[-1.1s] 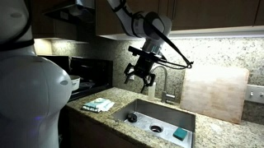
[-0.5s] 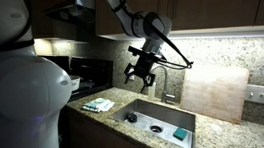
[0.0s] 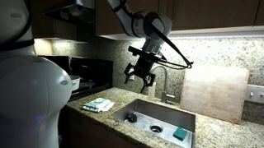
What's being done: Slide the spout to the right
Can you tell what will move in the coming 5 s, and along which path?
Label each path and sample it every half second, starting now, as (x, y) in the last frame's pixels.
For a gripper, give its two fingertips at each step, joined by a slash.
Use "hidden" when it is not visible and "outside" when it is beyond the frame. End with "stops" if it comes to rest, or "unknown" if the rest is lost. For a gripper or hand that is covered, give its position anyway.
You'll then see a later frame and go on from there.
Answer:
gripper: (141, 93)/(126, 85) (141, 93)/(126, 85) (150, 93)/(136, 87) (153, 95)/(142, 90) (154, 94)/(145, 90) (148, 91)/(139, 86) (153, 87)/(144, 84) (150, 80)/(141, 78) (155, 77)/(146, 76) (160, 79)/(151, 78) (166, 82)/(157, 80)

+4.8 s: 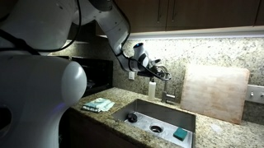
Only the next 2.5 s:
curved metal faucet spout: (160, 76) (165, 77) (168, 77) stops
gripper: (162, 80)/(153, 78) (175, 85)/(165, 83) (182, 89)/(173, 86) (163, 94)/(154, 90) (140, 104)/(133, 98) (133, 99)/(126, 94)

